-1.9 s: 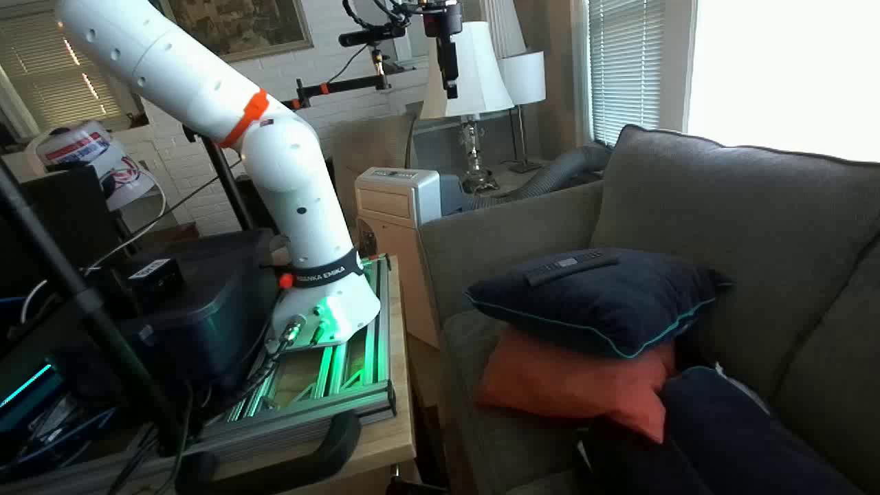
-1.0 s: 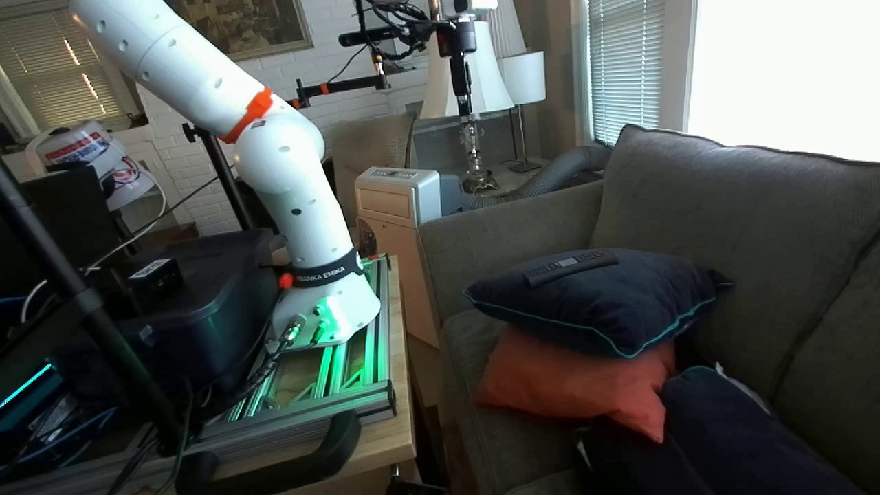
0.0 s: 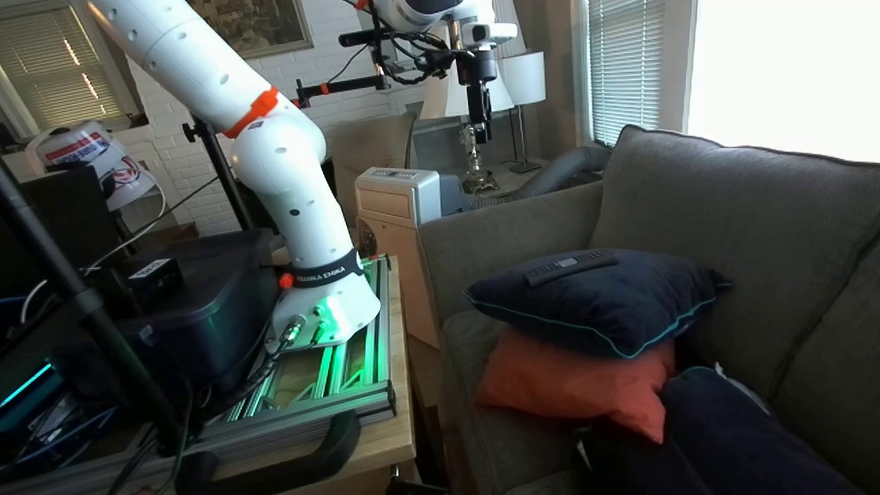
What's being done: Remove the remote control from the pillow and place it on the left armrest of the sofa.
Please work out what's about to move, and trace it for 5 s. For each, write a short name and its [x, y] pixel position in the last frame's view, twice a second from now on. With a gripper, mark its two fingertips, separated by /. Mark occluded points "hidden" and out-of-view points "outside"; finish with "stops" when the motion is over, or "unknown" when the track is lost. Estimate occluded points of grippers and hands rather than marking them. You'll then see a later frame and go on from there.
gripper: [484, 143]/[488, 141] [484, 149]/[491, 146] [504, 166]/[508, 156] [519, 173]/[512, 162] [522, 178]/[515, 167] [529, 208]/[528, 196] [545, 234]/[538, 218] [553, 249]/[541, 233] [571, 258]/[554, 245] [576, 265]/[560, 252] [571, 273]/[560, 262]

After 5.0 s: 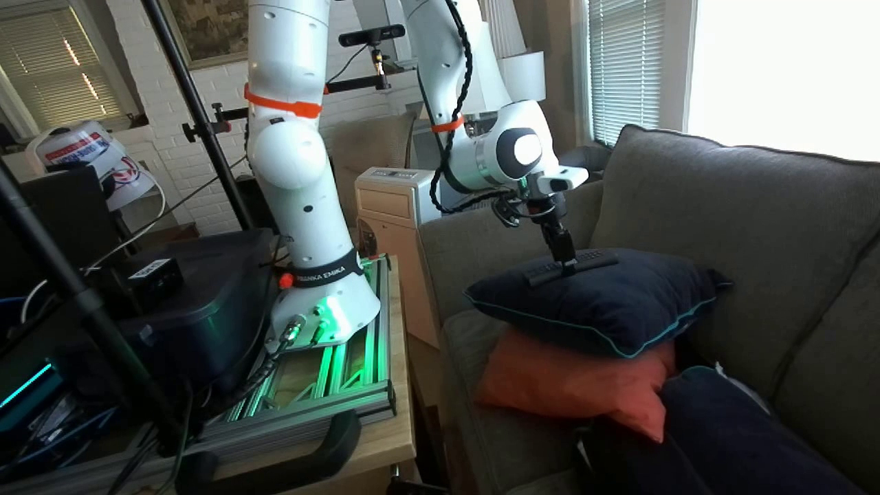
black remote control: [571, 267] [567, 265] [552, 244] [537, 222] [526, 210] [518, 200] [515, 198] [506, 199] [496, 200] [485, 201] [481, 202]
gripper: [571, 273]/[560, 262] [565, 272]/[559, 264] [550, 247]/[545, 238] [535, 228]/[530, 219] [526, 215]/[518, 207] [521, 206]/[511, 198] [520, 206]/[511, 198] [509, 198]/[497, 193] [500, 198]/[486, 195] [494, 195]/[479, 194] [488, 197]/[474, 197]

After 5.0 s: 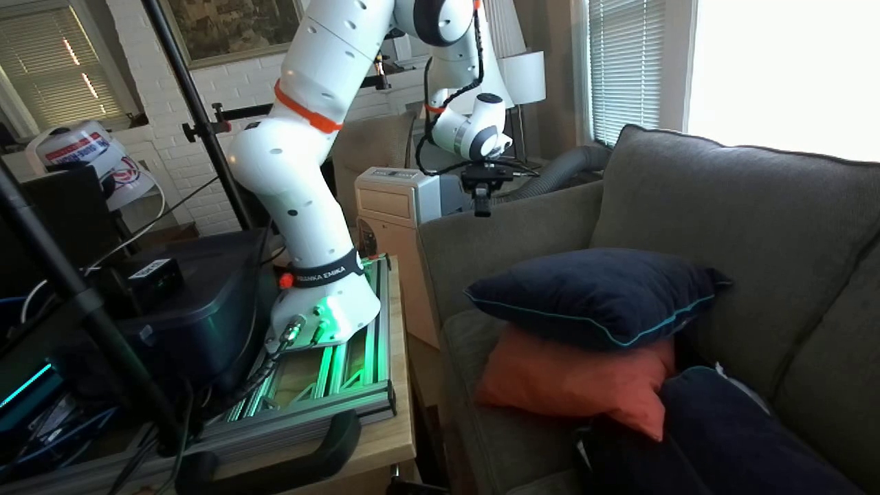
gripper: [488, 197]/[474, 197] [484, 196]/[470, 197] [479, 199]/[466, 200] [476, 200]/[463, 202] [475, 203]/[462, 205] [476, 204]/[463, 206] [481, 202]/[462, 205] [486, 200]/[462, 203] [491, 199]/[467, 201] [511, 190]/[486, 190] [530, 184]/[504, 182]

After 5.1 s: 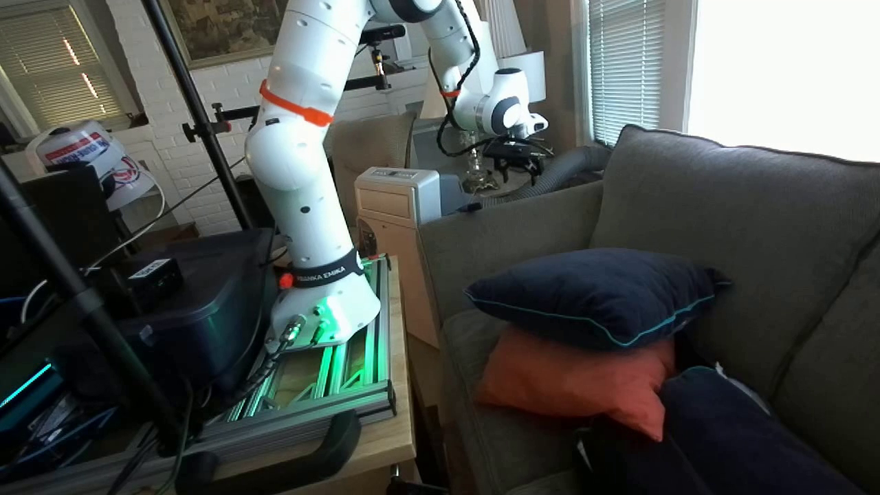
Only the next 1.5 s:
gripper: [533, 183]/[508, 181] [541, 191]/[517, 187] [543, 197]/[522, 191] [544, 196]/[527, 190]

